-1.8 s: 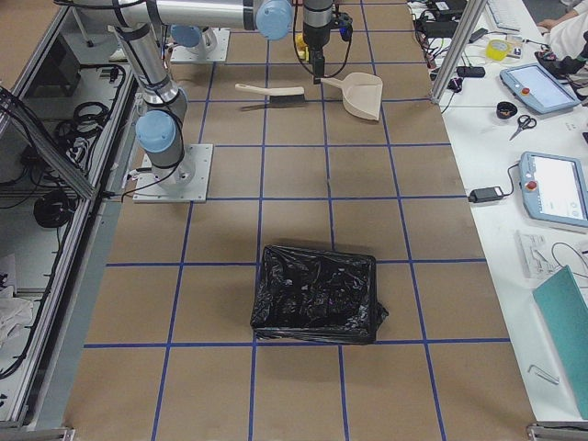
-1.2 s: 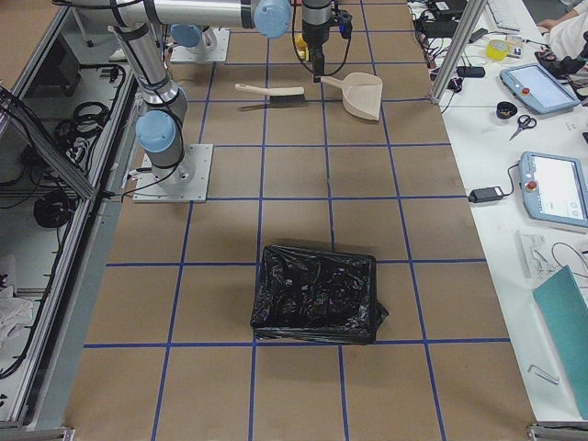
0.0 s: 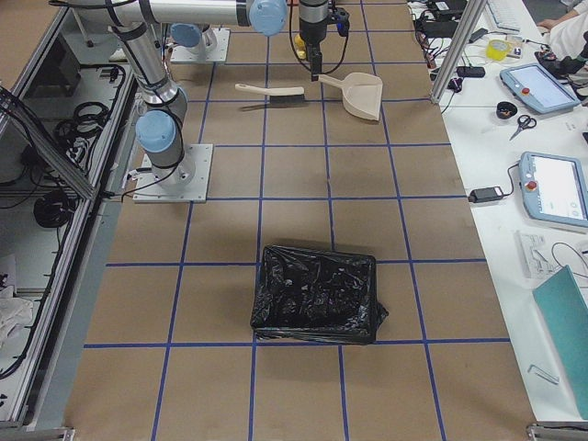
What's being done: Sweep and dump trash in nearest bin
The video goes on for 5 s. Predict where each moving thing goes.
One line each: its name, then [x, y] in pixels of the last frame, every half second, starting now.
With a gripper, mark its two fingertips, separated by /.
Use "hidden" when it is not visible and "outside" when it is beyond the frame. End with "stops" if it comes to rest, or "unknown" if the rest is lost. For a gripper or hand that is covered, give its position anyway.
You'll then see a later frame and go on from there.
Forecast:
robot's left gripper: outside outside [327, 4]/[331, 16] [347, 21]/[351, 32] [356, 45]/[360, 56] [343, 65]/[346, 78] [333, 73]/[334, 86] [324, 74]/[324, 87] [318, 78]/[318, 87] [319, 81]/[319, 86] [320, 81]/[320, 82]
robot's right gripper: [310, 61]/[315, 79] [310, 60]/[315, 79] [304, 63]/[308, 82] [288, 66]/[290, 85] [279, 64]/[280, 81] [268, 75]/[269, 91] [267, 78]/[266, 93] [262, 80]/[261, 95] [258, 86]/[257, 100] [254, 85]/[253, 99] [251, 85]/[251, 99]

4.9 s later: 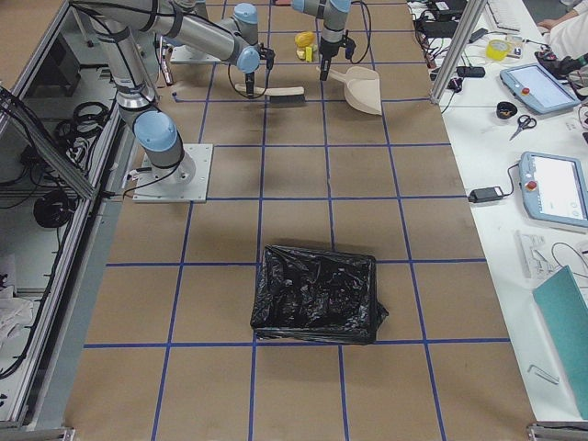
beige hand brush with black bristles: [275, 93] [275, 93] [276, 91] [278, 88] [280, 84] [282, 82] [285, 77] [292, 69] [299, 62] [310, 57] [313, 53]
beige dustpan: [359, 88] [359, 89] [360, 90] [361, 88] [362, 87] [364, 75] [356, 52] [339, 24] [326, 6] [323, 9] [319, 12]
robot's left gripper: [320, 81]/[320, 82] [319, 81]/[319, 85] [320, 77]/[319, 87] [320, 79]/[319, 84] [321, 77]/[320, 82] [325, 62]/[324, 66] [326, 29]/[322, 32] outside outside outside outside
robot's right gripper: [251, 85]/[251, 99] [251, 89]/[250, 97] [251, 90]/[251, 94] [253, 89]/[252, 93] [257, 84]/[256, 88] [259, 79]/[258, 83] [259, 74]/[258, 78] [267, 66]/[265, 71] [277, 60]/[277, 65] [289, 54]/[289, 58] [292, 51]/[292, 55]

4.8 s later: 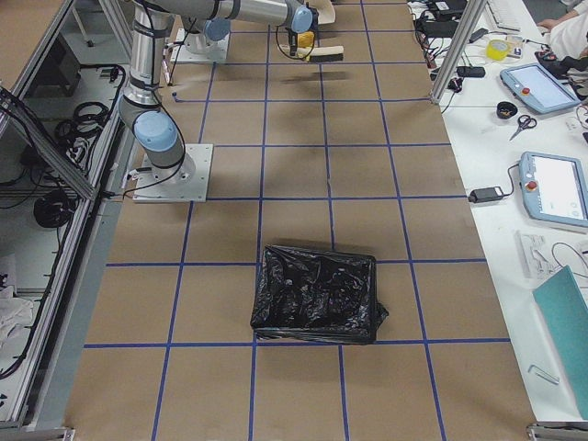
beige hand brush with black bristles: [316, 53] [308, 52] [301, 50] [294, 47] [292, 41] [290, 35] [291, 30] [292, 27] [293, 23] [299, 26] [309, 36]
beige dustpan: [321, 10] [318, 14] [315, 18] [313, 21] [313, 22] [312, 22] [312, 22] [311, 22] [310, 22] [312, 21] [316, 20]
orange-yellow bread-like lump: [304, 39] [303, 36] [301, 34] [300, 31] [300, 27] [300, 24] [300, 22] [300, 21] stops
yellow sponge: [309, 54] [308, 50] [307, 45] [307, 40] [306, 34] [306, 29] hidden hidden hidden hidden [311, 24]
small yellow scrap: [301, 53] [301, 50] [301, 46] [300, 43] hidden hidden hidden hidden hidden hidden [304, 26]
robot's right gripper: [292, 52]/[292, 56] [287, 51]/[287, 55] [277, 52]/[277, 56] [273, 45]/[272, 49] [270, 36]/[269, 40] [269, 34]/[269, 38] [270, 27]/[269, 31] [270, 25]/[270, 29] [271, 19]/[270, 24] [275, 21]/[275, 25] [285, 31]/[284, 35]

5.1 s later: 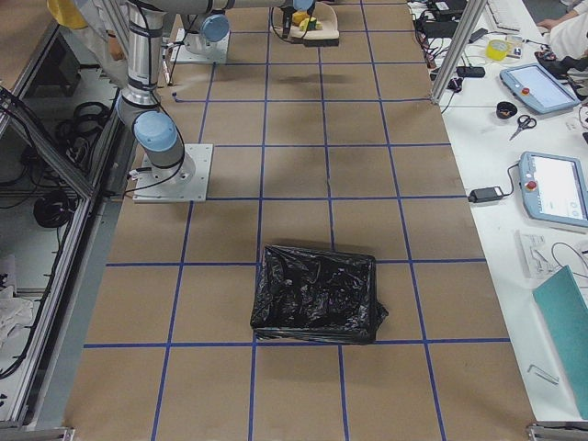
beige hand brush with black bristles: [311, 38] [299, 54] [287, 70] [276, 84] [270, 91] stops
robot's right gripper: [285, 34]/[284, 38] [270, 58]/[269, 62] [260, 68]/[260, 73] [251, 81]/[251, 85] [246, 87]/[245, 91] [246, 85]/[246, 90] [246, 87]/[246, 91] [246, 88]/[245, 92] [247, 86]/[246, 91] [249, 80]/[247, 92] [260, 63]/[258, 79]

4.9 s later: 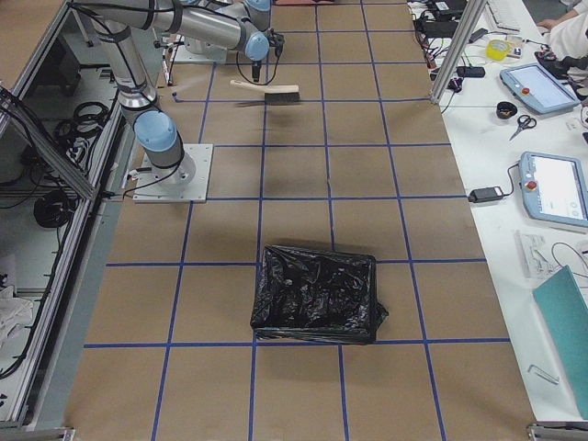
beige dustpan: hidden hidden hidden [360, 2] [363, 21] [367, 47] [365, 61] [363, 76] [361, 87] [360, 90] [359, 92]
robot's left gripper: outside outside outside outside outside [328, 33]/[327, 37] [328, 62]/[327, 66] [326, 71]/[325, 75] [324, 73]/[323, 78] [322, 78]/[321, 82] [321, 80]/[321, 84]
robot's right gripper: [258, 67]/[255, 83] [276, 50]/[274, 67] [297, 53]/[297, 71] [305, 62]/[306, 80] [307, 61]/[308, 80] [305, 69]/[305, 87] [307, 77]/[307, 97] [305, 68]/[303, 87] stops

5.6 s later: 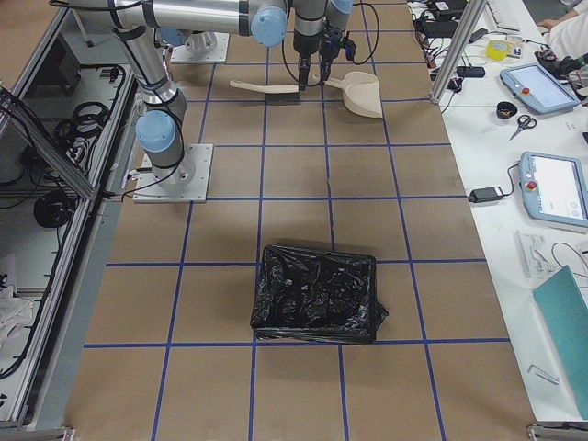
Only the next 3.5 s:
robot's left gripper: [320, 81]/[320, 86] [319, 81]/[319, 86] [323, 66]/[323, 79] [320, 29]/[323, 41] [293, 4]/[295, 16] outside/[289, 4] outside outside

